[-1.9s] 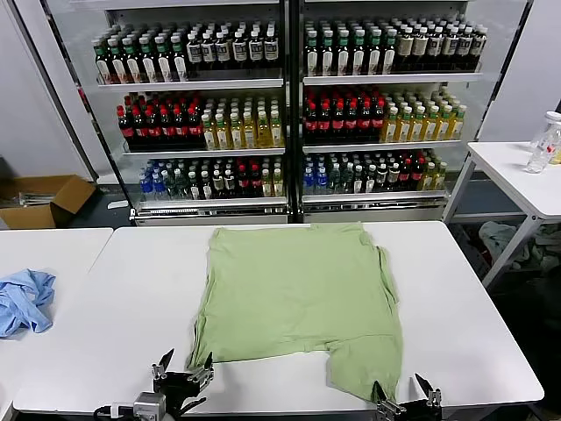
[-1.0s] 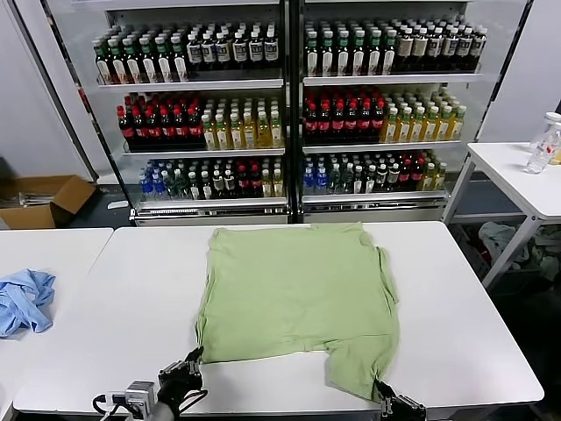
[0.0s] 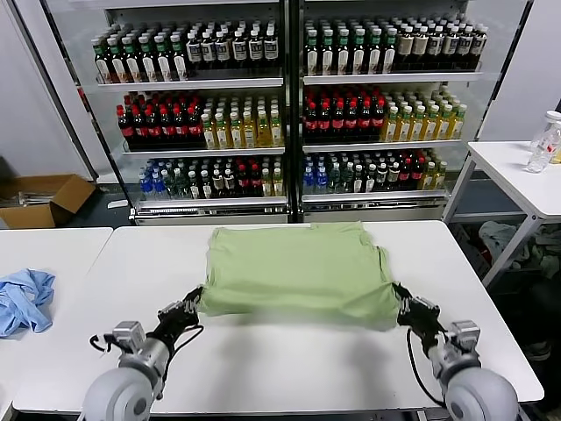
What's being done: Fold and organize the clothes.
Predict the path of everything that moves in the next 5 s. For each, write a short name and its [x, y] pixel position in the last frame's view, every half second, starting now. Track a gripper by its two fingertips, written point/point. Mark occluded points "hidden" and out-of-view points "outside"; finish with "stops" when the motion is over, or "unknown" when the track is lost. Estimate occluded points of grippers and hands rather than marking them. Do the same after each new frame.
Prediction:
light green shirt: [298, 274] [297, 271] [297, 270] [297, 270] [298, 276] [298, 292] [297, 321] stops
robot's left gripper: [199, 290]/[201, 290] [200, 278]/[205, 278] [192, 297]/[216, 296] [200, 302]/[214, 301] [209, 304]/[211, 303] [201, 325]/[203, 325] [178, 364]/[184, 363] [158, 335]/[187, 331] [177, 290]/[209, 286] [183, 275]/[211, 273] [198, 279]/[209, 278]
robot's right gripper: [398, 276]/[396, 276] [392, 266]/[382, 268] [409, 283]/[381, 288] [397, 301]/[376, 303] [388, 307]/[385, 307] [399, 330]/[396, 331] [414, 333]/[398, 338] [408, 281]/[375, 288] [381, 249]/[353, 254] [364, 243]/[337, 246] [353, 249]/[340, 250]

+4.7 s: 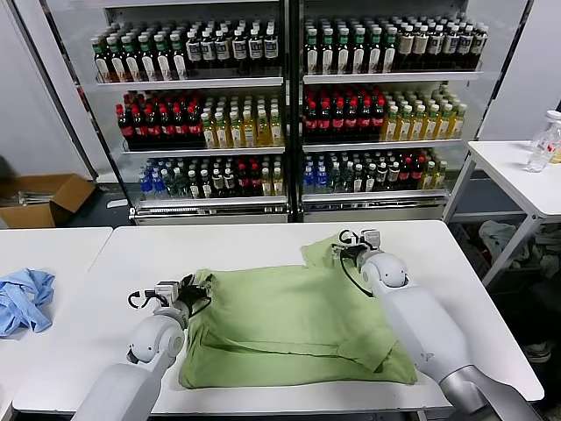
light green shirt: [297, 323] [298, 320] [300, 318] [304, 327] [306, 334] [306, 336] [302, 338] [289, 338] [216, 328] [216, 326] [238, 328]
robot's left gripper: [190, 277]/[211, 276] [204, 280]/[208, 279] [204, 271]/[206, 271] [202, 281]/[203, 281] [208, 317]/[209, 317] [194, 321]/[211, 321] [187, 333]/[215, 333] [196, 338]/[204, 338] [123, 311]/[126, 310] [148, 286]/[150, 285] [229, 291]/[231, 290]
robot's right gripper: [359, 245]/[337, 248] [349, 250]/[343, 250] [355, 238]/[353, 238] [376, 246]/[373, 246] [392, 287]/[390, 288] [402, 309]/[382, 312] [408, 308]/[373, 315] [408, 298]/[373, 305] [407, 293]/[373, 299] stops

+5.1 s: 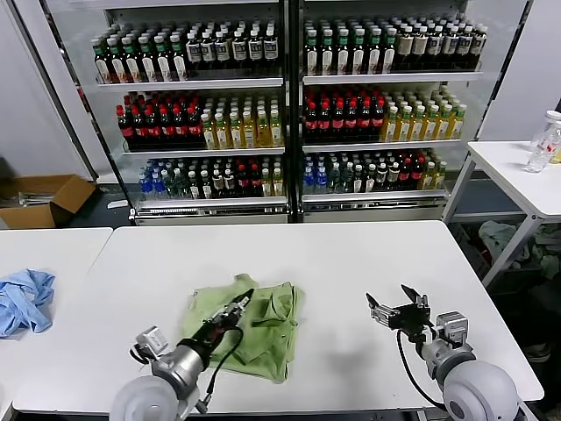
light green shirt: [243, 328] [242, 330] [241, 331] [238, 330] [206, 325] [153, 312] [196, 307] [248, 305] [247, 306] [247, 307] [277, 302]
robot's left gripper: [241, 293]/[244, 291] [215, 299]/[237, 295] [186, 317]/[212, 314] [196, 319]/[203, 317] [180, 306]/[181, 305] [101, 271]/[102, 269] [217, 276]/[218, 275] [281, 277]/[288, 273] [217, 285]/[239, 273] [168, 302]/[196, 289] [160, 307]/[189, 293]
robot's right gripper: [406, 289]/[372, 295] [404, 288]/[370, 294] [407, 286]/[373, 292] [413, 284]/[379, 289] [417, 282]/[382, 287] [409, 280]/[375, 285] [400, 276]/[366, 283] [386, 276]/[352, 283] [332, 283]/[302, 290] [299, 296]/[279, 303] [307, 299]/[303, 301]

